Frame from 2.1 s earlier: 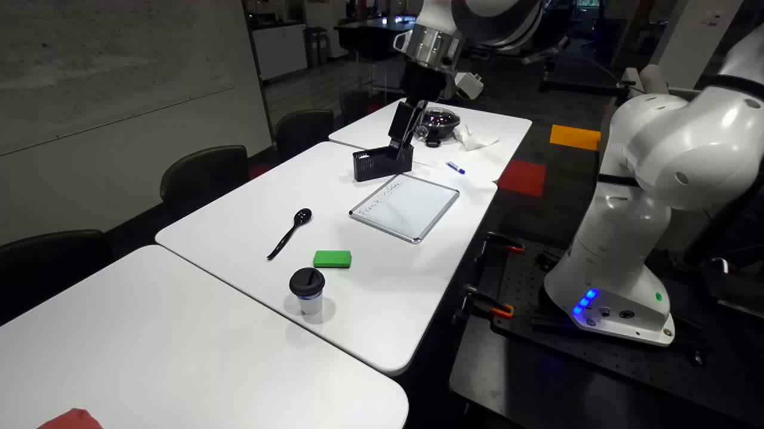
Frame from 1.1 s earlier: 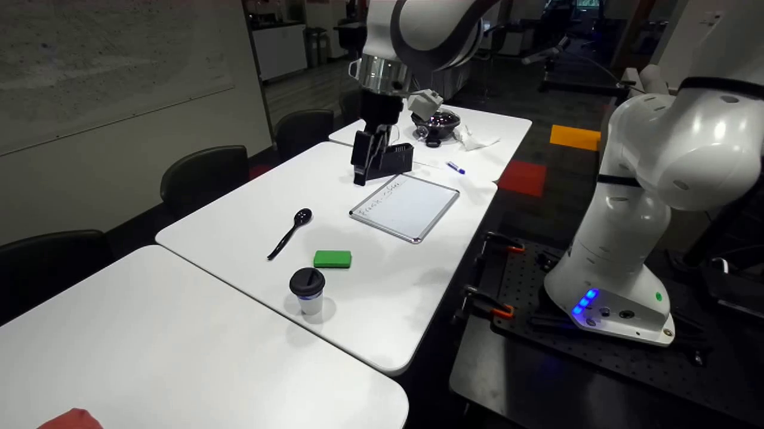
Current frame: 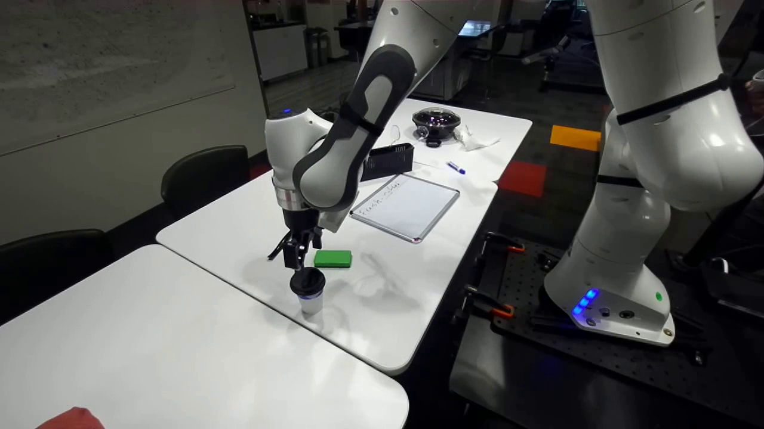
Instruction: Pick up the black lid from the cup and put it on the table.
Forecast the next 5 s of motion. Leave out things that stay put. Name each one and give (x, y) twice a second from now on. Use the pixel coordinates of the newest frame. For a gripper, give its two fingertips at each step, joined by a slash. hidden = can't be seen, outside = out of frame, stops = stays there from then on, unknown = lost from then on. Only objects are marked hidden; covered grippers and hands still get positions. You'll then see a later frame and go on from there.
gripper: (316, 248)/(301, 273) (311, 251)/(296, 277) (310, 261)/(292, 289) (315, 257)/(295, 284) (317, 255)/(297, 282) (320, 257)/(301, 283) (321, 260)/(302, 286) (318, 261)/(300, 288) (317, 263)/(299, 289) (314, 271)/(302, 290) (313, 269)/(300, 290)

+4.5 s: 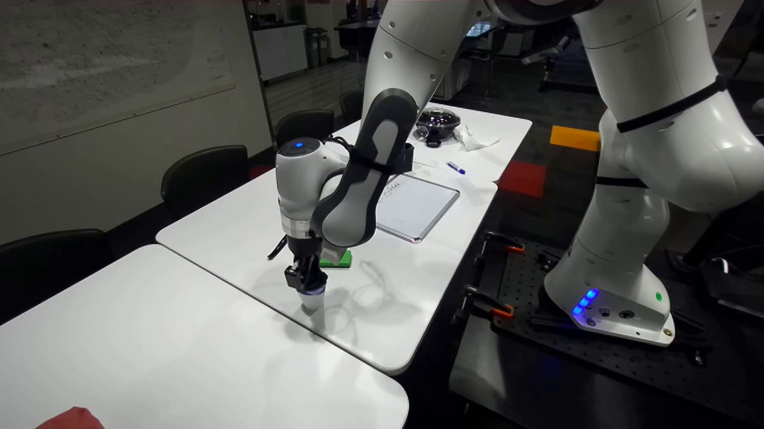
black lid: (309, 279) (307, 278) (306, 278) (304, 277) (304, 276) (304, 270) (322, 262) (346, 257) (367, 253) (382, 253) (388, 255)
gripper: (314, 271)/(302, 290) (312, 269)/(299, 290) (311, 268)/(298, 289) (309, 266)/(295, 288) (308, 267)/(294, 288) (308, 259)/(294, 280) (329, 251)/(313, 269) (361, 251)/(341, 264) (380, 247)/(358, 255) (395, 249)/(374, 256) (401, 249)/(379, 256)

